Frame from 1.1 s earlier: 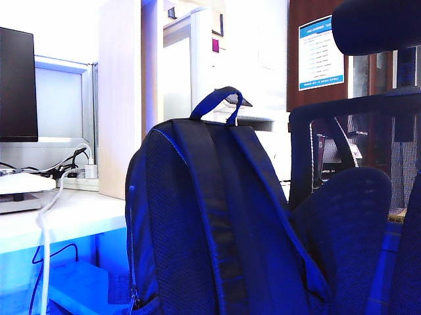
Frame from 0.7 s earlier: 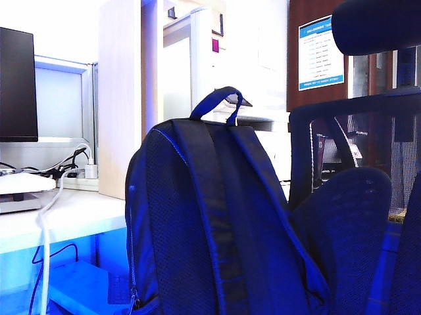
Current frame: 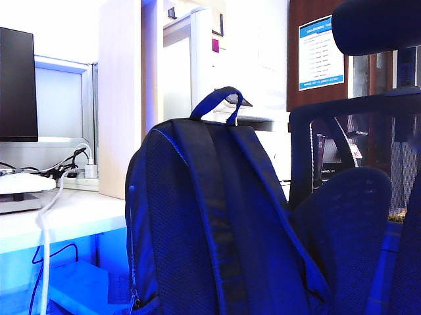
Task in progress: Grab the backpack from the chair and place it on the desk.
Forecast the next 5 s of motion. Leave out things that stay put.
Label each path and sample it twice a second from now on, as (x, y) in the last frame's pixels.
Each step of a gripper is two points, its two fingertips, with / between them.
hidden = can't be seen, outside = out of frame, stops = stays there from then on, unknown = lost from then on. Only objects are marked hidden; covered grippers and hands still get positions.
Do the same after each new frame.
dark blue backpack: (220, 224) (220, 224) (220, 224) (220, 224) (220, 224) (221, 225) (221, 226) (198, 203) (147, 120) (57, 85) (23, 191)
robot's left gripper: outside outside outside (36, 5)/outside (124, 102)/(152, 92) (153, 114)/(180, 110) (167, 173)/(192, 170) (167, 137)/(170, 137) outside outside outside
robot's right gripper: (420, 153)/outside (402, 107)/outside outside outside/(404, 49) outside/(394, 66) outside/(363, 79) outside/(363, 79) outside/(361, 78) outside/(352, 70) outside/(349, 55) outside/(344, 50)

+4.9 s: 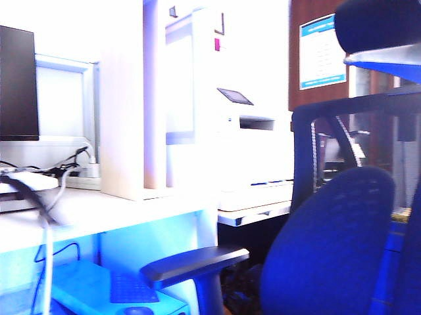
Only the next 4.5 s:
robot's right gripper: outside/(348, 56) outside outside outside outside outside (345, 12)/(345, 14) (395, 114)/(397, 114) outside outside

